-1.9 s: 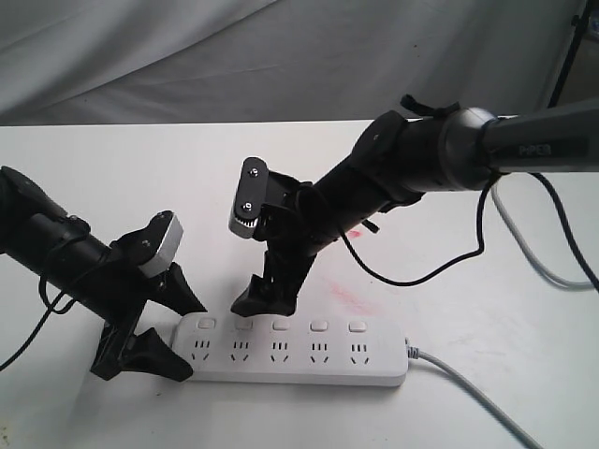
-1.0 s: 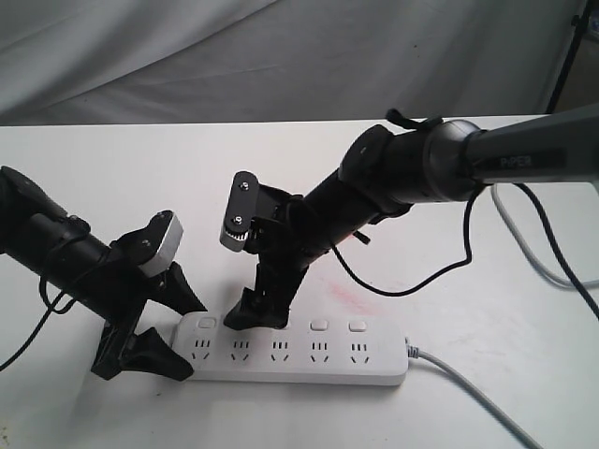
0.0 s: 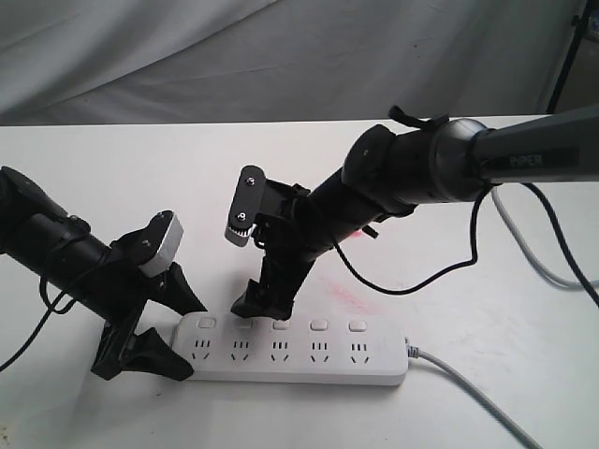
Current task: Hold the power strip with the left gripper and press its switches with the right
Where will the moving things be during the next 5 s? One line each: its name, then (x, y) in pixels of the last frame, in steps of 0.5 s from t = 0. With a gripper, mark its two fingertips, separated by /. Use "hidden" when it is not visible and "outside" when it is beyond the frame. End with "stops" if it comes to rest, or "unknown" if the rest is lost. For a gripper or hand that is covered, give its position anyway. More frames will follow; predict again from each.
right gripper: (236, 313)/(233, 310) (236, 313)/(233, 309) (238, 313)/(235, 310) (234, 312)/(231, 309) (234, 317)/(231, 313) (233, 319)/(230, 315) (240, 308)/(237, 304) (254, 300)/(251, 296) (266, 304)/(263, 301) (272, 308)/(269, 305) (271, 317)/(268, 313)

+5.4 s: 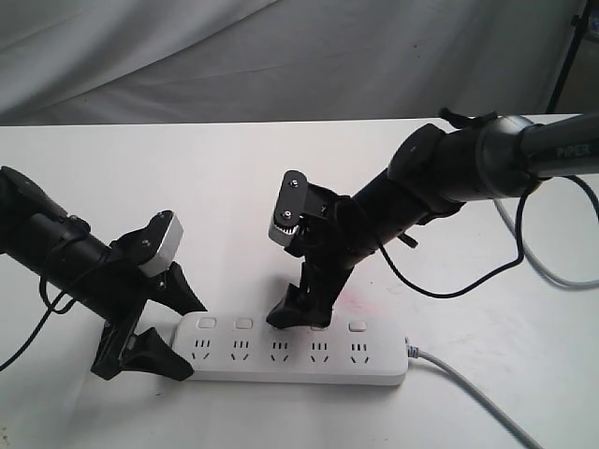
right gripper: (271, 324)/(268, 320) (270, 317)/(267, 314) (271, 297)/(268, 294) (278, 304)/(275, 300) (299, 310)/(296, 306) (312, 305)/(309, 301) (312, 312)/(309, 309) (310, 322)/(307, 318) (310, 314)/(307, 310) (310, 306)/(307, 302) (311, 294)/(308, 290)

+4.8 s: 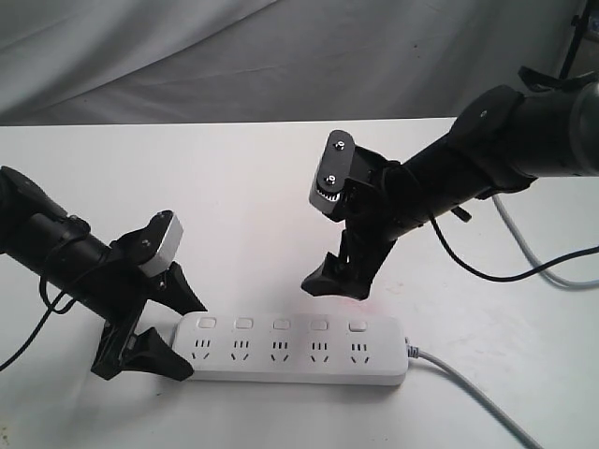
right gripper: (306, 291)/(303, 286) (317, 299)/(314, 295) (347, 295)/(343, 290) (354, 309)/(351, 304) (355, 316)/(352, 311) (353, 318)/(349, 314) (350, 321)/(346, 316) (348, 307)/(345, 302) (347, 293)/(344, 288) (358, 232)/(355, 225) (376, 140)/(374, 130)

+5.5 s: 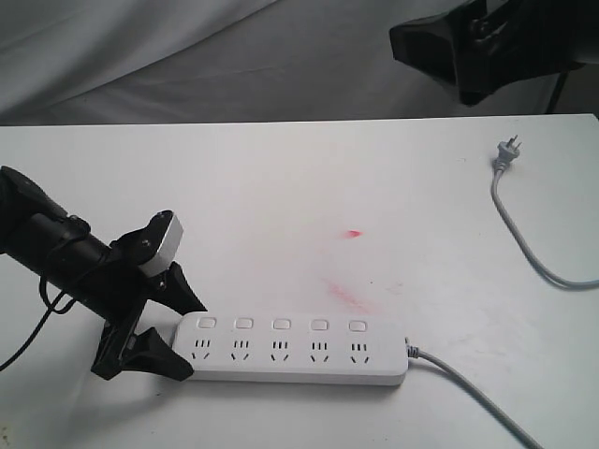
right gripper: (395, 49)/(393, 35) (421, 31)/(419, 15) (436, 20)/(434, 4) (435, 18)/(434, 2) (441, 12)/(439, 0) outside outside outside outside outside outside

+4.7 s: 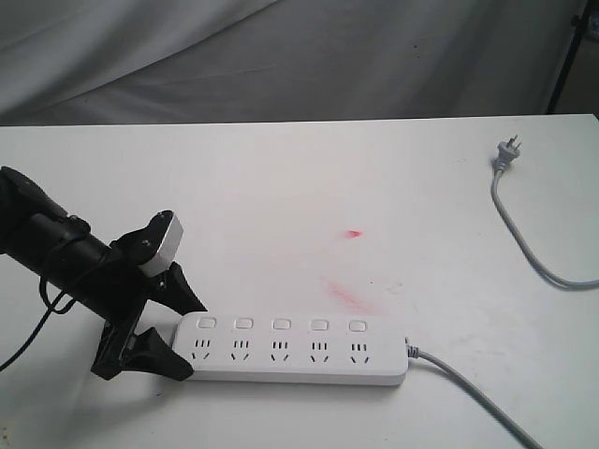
left gripper: (191, 373)/(206, 312) (191, 373)/(206, 312) (191, 373)/(206, 312) (191, 373)/(206, 312) (191, 373)/(206, 312) (191, 373)/(206, 312) (191, 374)/(206, 312) (189, 366)/(205, 301) (187, 329)/(200, 268) (170, 221)/(173, 198) (119, 109)/(120, 102)

